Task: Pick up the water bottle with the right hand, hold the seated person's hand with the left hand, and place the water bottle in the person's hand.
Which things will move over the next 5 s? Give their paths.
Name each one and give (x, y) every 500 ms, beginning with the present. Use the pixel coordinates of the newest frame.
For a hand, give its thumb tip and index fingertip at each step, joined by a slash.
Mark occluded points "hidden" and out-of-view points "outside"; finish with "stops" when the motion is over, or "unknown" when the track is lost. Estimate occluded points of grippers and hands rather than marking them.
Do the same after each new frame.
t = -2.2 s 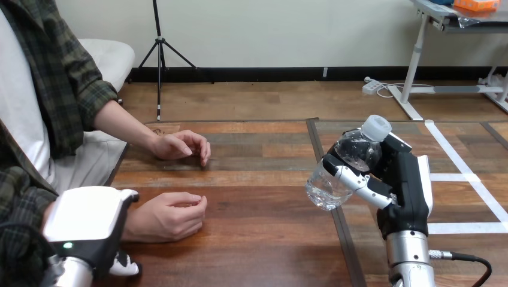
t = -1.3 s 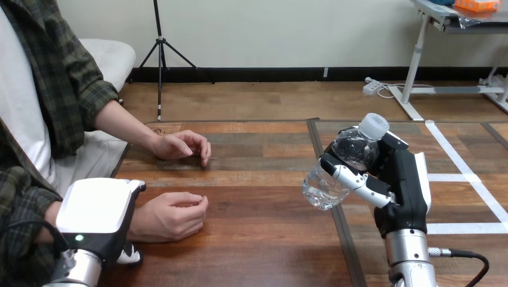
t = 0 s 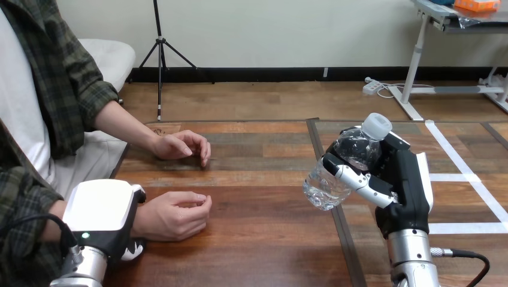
left robot hand: (141, 247)/(143, 197) (140, 246)/(139, 199) (137, 244)/(134, 199) (136, 243)/(132, 199) (137, 242)/(132, 197) (142, 240)/(133, 194) (144, 239)/(136, 192) (146, 239)/(137, 192) (148, 240)/(139, 194) stops
right robot hand: (325, 159)/(342, 132) (326, 159)/(343, 132) (328, 158)/(345, 132) (329, 158)/(346, 132) (329, 158)/(346, 132) (332, 158)/(348, 132) (333, 158)/(348, 133) stops
human hand on the right: (205, 197)/(210, 197) (206, 196)/(210, 195) (204, 195)/(210, 193) (203, 193)/(209, 192) (202, 189)/(207, 187) (202, 181)/(207, 179) (200, 174)/(206, 173) (201, 175)/(207, 173) (204, 179)/(210, 177) (206, 179)/(211, 177) (204, 175)/(210, 173)

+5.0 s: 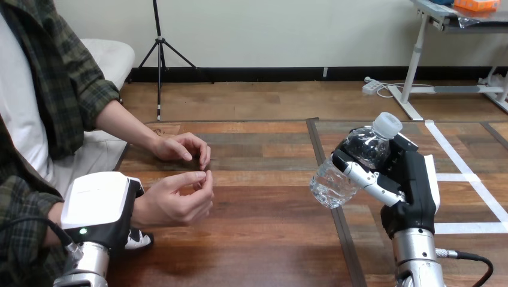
clear plastic water bottle: (354, 161) (354, 161) (354, 161) (353, 161) (351, 162) (352, 162) (347, 160) (339, 154) (321, 142) (301, 134) (292, 132)
left robot hand: (151, 239)/(141, 193) (155, 235)/(145, 189) (156, 233)/(146, 187) (158, 231)/(148, 185) (160, 230)/(148, 182) (160, 231)/(148, 183) (165, 229)/(152, 180) (171, 227)/(158, 176) (180, 227)/(168, 174) (193, 228)/(181, 173) (204, 229)/(192, 172)
right robot hand: (335, 155)/(352, 132) (335, 155)/(352, 132) (334, 155)/(351, 132) (333, 155)/(350, 132) (331, 156)/(348, 132) (332, 156)/(348, 132) (328, 155)/(343, 130) (319, 151)/(333, 125) (300, 141)/(313, 113) (279, 135)/(293, 103) (269, 135)/(282, 101)
human hand on the right: (204, 175)/(210, 173) (204, 173)/(210, 170) (208, 174)/(214, 172) (212, 175)/(217, 173) (210, 166)/(216, 165) (210, 166)/(215, 165) (212, 163)/(217, 161) (217, 160)/(222, 159) (227, 161)/(232, 159) (239, 161)/(249, 166) (240, 141)/(278, 180)

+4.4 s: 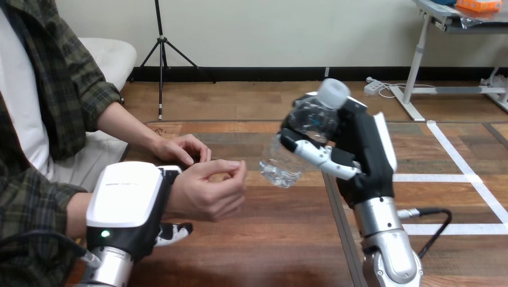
clear plastic water bottle: (303, 134) (294, 132) (287, 131) (284, 132) (284, 132) (284, 132) (284, 136) (285, 141) (287, 144) stops
left robot hand: (190, 228)/(179, 174) (202, 229)/(190, 173) (214, 228)/(202, 171) (223, 226)/(213, 169) (224, 231)/(216, 173) (223, 233)/(215, 174) (226, 234)/(217, 175) (228, 236)/(219, 177) (231, 238)/(221, 178) (228, 239)/(220, 178) (224, 241)/(219, 176)
right robot hand: (281, 135)/(295, 104) (271, 135)/(284, 102) (263, 135)/(275, 101) (260, 136)/(271, 103) (260, 138)/(269, 104) (258, 141)/(268, 105) (257, 150)/(266, 111) (256, 157)/(266, 117) (258, 161)/(267, 120) (258, 168)/(265, 112) (257, 177)/(262, 100)
human hand on the right: (239, 165)/(244, 163) (239, 145)/(272, 177) (243, 127)/(297, 180) (253, 117)/(311, 170) (255, 119)/(308, 168) (254, 120)/(303, 167) (258, 126)/(301, 170) (260, 131)/(300, 175) (261, 135)/(301, 179) (260, 138)/(300, 179) (259, 140)/(297, 179)

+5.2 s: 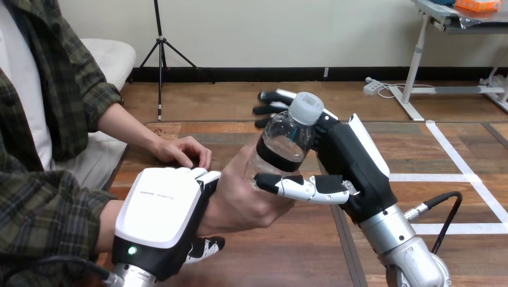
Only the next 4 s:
clear plastic water bottle: (283, 145) (285, 145) (286, 146) (288, 150) (289, 162) (282, 177) (276, 186) (260, 189) (246, 184)
left robot hand: (222, 242)/(218, 176) (233, 244)/(224, 164) (243, 247)/(229, 153) (253, 249)/(233, 142) (262, 244)/(233, 133) (268, 217)/(222, 120) (252, 197)/(210, 114) (248, 201)/(206, 110) (260, 212)/(216, 118)
right robot hand: (257, 180)/(260, 96) (256, 180)/(269, 85) (255, 181)/(278, 73) (254, 180)/(283, 67) (258, 177)/(287, 68) (276, 167)/(305, 74) (305, 148)/(328, 72) (344, 132)/(352, 67) (367, 140)/(364, 82)
human hand on the right: (259, 141)/(296, 179) (260, 139)/(297, 179) (261, 137)/(298, 179) (263, 140)/(299, 183) (265, 149)/(299, 192) (261, 163)/(292, 203) (255, 173)/(284, 212) (238, 179)/(268, 212) (222, 179)/(253, 212)

